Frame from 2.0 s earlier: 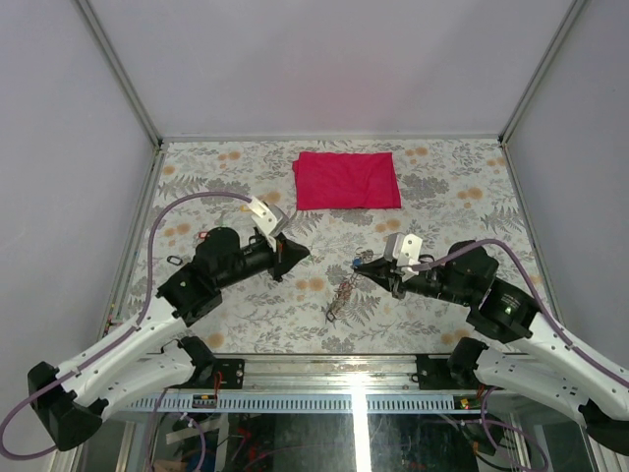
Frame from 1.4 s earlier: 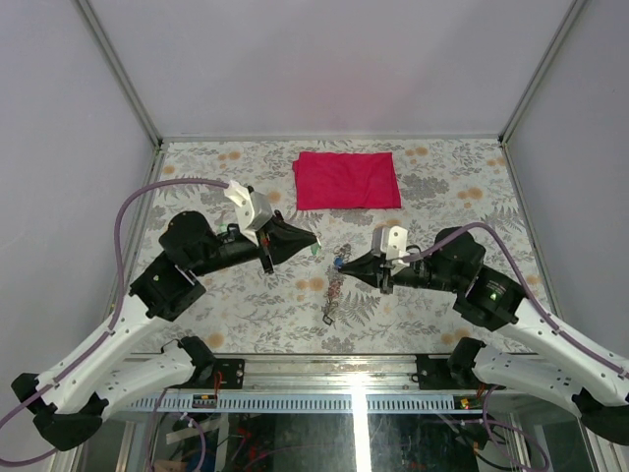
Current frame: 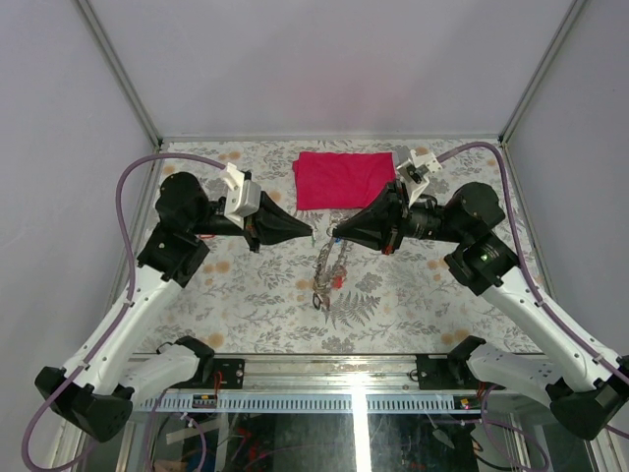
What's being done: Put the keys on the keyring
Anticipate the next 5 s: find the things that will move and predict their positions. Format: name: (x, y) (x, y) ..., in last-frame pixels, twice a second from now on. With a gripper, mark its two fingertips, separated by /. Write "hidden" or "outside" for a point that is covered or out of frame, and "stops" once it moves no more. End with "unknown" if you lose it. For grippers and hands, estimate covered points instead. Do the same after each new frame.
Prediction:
large metal keyring with tagged keys: (330, 262) (331, 254) (312, 267) (315, 255) (313, 256) (319, 261) (324, 265) (317, 260) (314, 261) (315, 262) (311, 259)
key with green tag: (313, 238) (313, 242) (307, 250) (311, 249) stops
robot's right gripper: (334, 230)/(334, 230) (325, 231)/(325, 231) (316, 237)/(316, 237) (323, 232)/(323, 232) (320, 239)/(320, 239) (317, 237)/(317, 237) (322, 237)/(322, 237) (319, 238)/(319, 238) (316, 240)/(316, 240) (315, 238)/(315, 238) (315, 234)/(315, 234)

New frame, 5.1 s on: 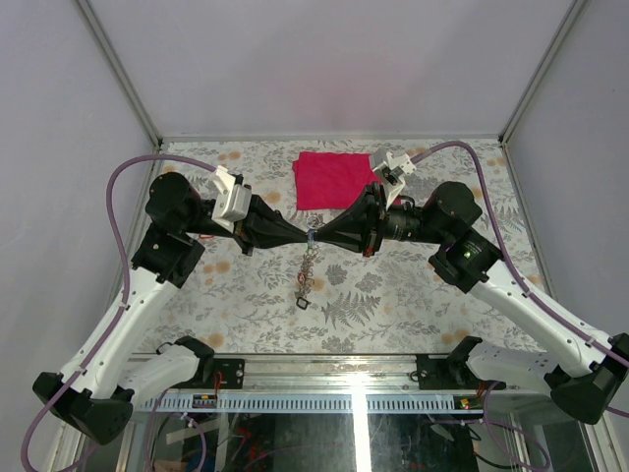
large metal keyring with tagged keys: (310, 259) (323, 262) (318, 256) (317, 253) (330, 260) (324, 258) (323, 259) (324, 258) (326, 259) (329, 264) (330, 277)
key with green tag: (311, 245) (311, 246) (309, 245) (311, 244) (322, 241) (323, 242) (324, 243) hidden hidden hidden hidden
robot's left gripper: (309, 238)/(309, 239) (309, 239)/(309, 239) (309, 238)/(309, 238) (305, 232)/(305, 240) (306, 229)/(305, 241) (319, 229)/(317, 242) (326, 229)/(324, 241) (327, 231)/(326, 238) (329, 237)/(329, 237) (329, 238)/(329, 238) (329, 251)/(329, 251)
robot's right gripper: (315, 233)/(315, 233) (317, 227)/(317, 227) (316, 225)/(316, 225) (318, 226)/(318, 226) (328, 228)/(328, 228) (328, 231)/(328, 231) (328, 233)/(328, 233) (330, 233)/(330, 233) (330, 233)/(330, 233) (343, 239)/(343, 232) (349, 246)/(351, 235)

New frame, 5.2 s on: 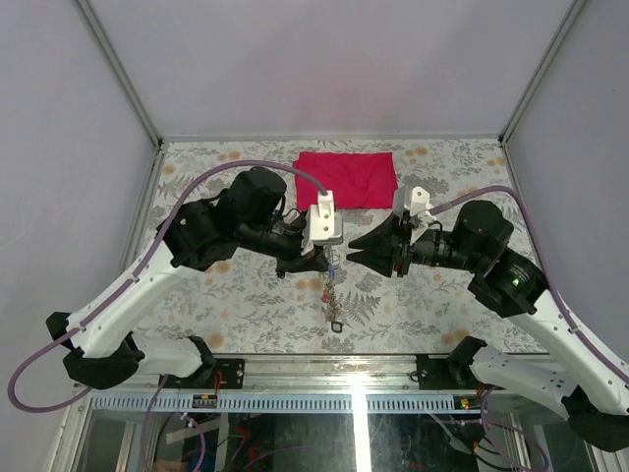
large metal keyring with tagged keys: (331, 283) (315, 282) (322, 287) (319, 287) (319, 286) (323, 283) (327, 286) (331, 293) (335, 299) (337, 299) (339, 296)
key with green tag: hidden hidden (308, 274) (308, 275) (311, 274) (319, 271) (324, 274) (328, 281) (331, 288) (333, 289) (333, 284)
robot's left gripper: (328, 267)/(328, 267) (316, 269)/(316, 270) (316, 267)/(316, 267) (318, 267)/(318, 268) (318, 267)/(318, 267) (316, 261)/(316, 272) (326, 262)/(326, 277) (334, 268)/(332, 286) (338, 274)/(336, 287) stops
robot's right gripper: (347, 255)/(349, 244) (335, 268)/(336, 258) (324, 268)/(324, 258) (321, 267)/(321, 260) (319, 266)/(319, 266) (326, 268)/(326, 268) (331, 270)/(331, 270) (335, 279)/(335, 279) stops

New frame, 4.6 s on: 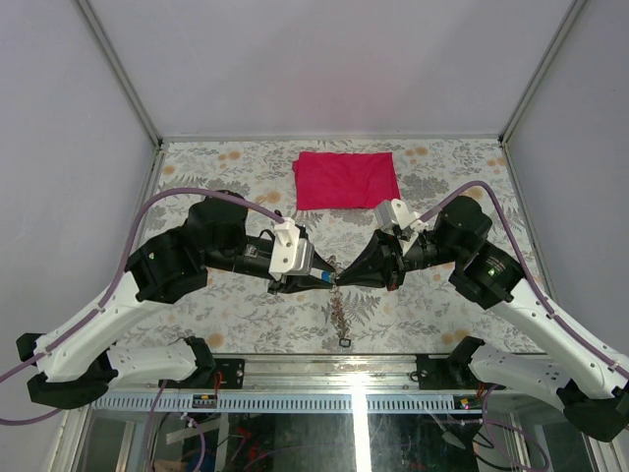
large metal keyring with tagged keys: (337, 298) (340, 295) (338, 295) (337, 295) (339, 290) (341, 278) (345, 266) (349, 264) (347, 267) (348, 269) (350, 271)
key with green tag: (333, 289) (332, 282) (334, 286) (334, 287) (335, 282) (337, 269) (341, 257) (347, 252) (346, 253) (346, 258) (345, 264)
robot's left gripper: (337, 275)/(335, 287) (336, 276)/(334, 288) (336, 279)/(335, 283) (336, 279)/(336, 279) (335, 274)/(335, 274) (337, 265)/(337, 265) (345, 249)/(345, 249) (349, 244)/(350, 250) (347, 243)/(348, 251) (352, 248)/(353, 254) (353, 252)/(353, 253)
robot's right gripper: (336, 280)/(336, 280) (337, 278)/(337, 278) (338, 277)/(338, 277) (339, 277)/(339, 277) (340, 272)/(340, 272) (339, 258)/(339, 258) (347, 239)/(347, 239) (351, 236)/(351, 236) (350, 243)/(350, 243) stops

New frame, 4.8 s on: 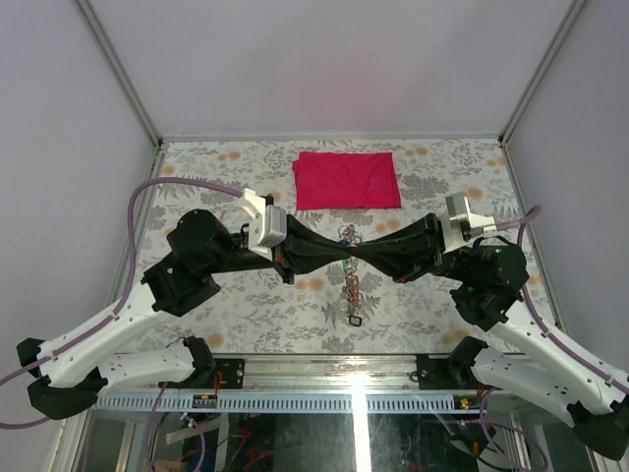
large metal keyring with tagged keys: (351, 270) (348, 274) (340, 282) (332, 276) (330, 281) (331, 280) (332, 281) (333, 289) (334, 297) stops
key with green tag: (345, 264) hidden (332, 274) (325, 272) (322, 275) (320, 275) hidden hidden hidden hidden hidden
robot's left gripper: (353, 252)/(353, 253) (353, 257)/(353, 257) (340, 264)/(340, 265) (328, 263)/(328, 264) (328, 266)/(328, 266) (328, 265)/(328, 266) (323, 262)/(324, 271) (325, 262)/(325, 281) (334, 266)/(333, 285) (336, 270)/(334, 285) (334, 273)/(333, 281)
robot's right gripper: (351, 247)/(351, 247) (359, 252)/(360, 242) (352, 258)/(353, 248) (338, 266)/(340, 255) (330, 266)/(330, 255) (329, 264)/(329, 262) (331, 267)/(331, 267) (335, 273)/(335, 273) stops

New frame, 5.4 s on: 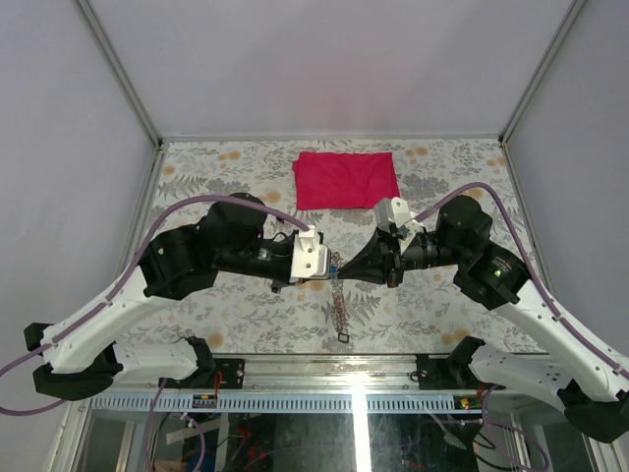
large metal keyring with tagged keys: (338, 293) (337, 290) (332, 281) (336, 269) (343, 264) (346, 257) (347, 257) (349, 259) (354, 258) (364, 258) (357, 258)
key with green tag: hidden hidden hidden hidden hidden (340, 237) (343, 242) (347, 250) hidden hidden hidden
robot's left gripper: (332, 277)/(332, 277) (332, 274)/(332, 274) (332, 263)/(332, 264) (339, 253)/(339, 254) (342, 246)/(342, 246) (346, 243)/(346, 245) (338, 248)/(340, 254) (338, 240)/(342, 252) (335, 221)/(347, 243) (347, 233)/(360, 261) (355, 242)/(361, 262)
robot's right gripper: (338, 273)/(338, 273) (339, 271)/(339, 271) (337, 255)/(337, 255) (341, 240)/(341, 240) (347, 230)/(347, 230) (350, 226)/(350, 226) (353, 228)/(353, 228) (355, 230)/(355, 230) stops

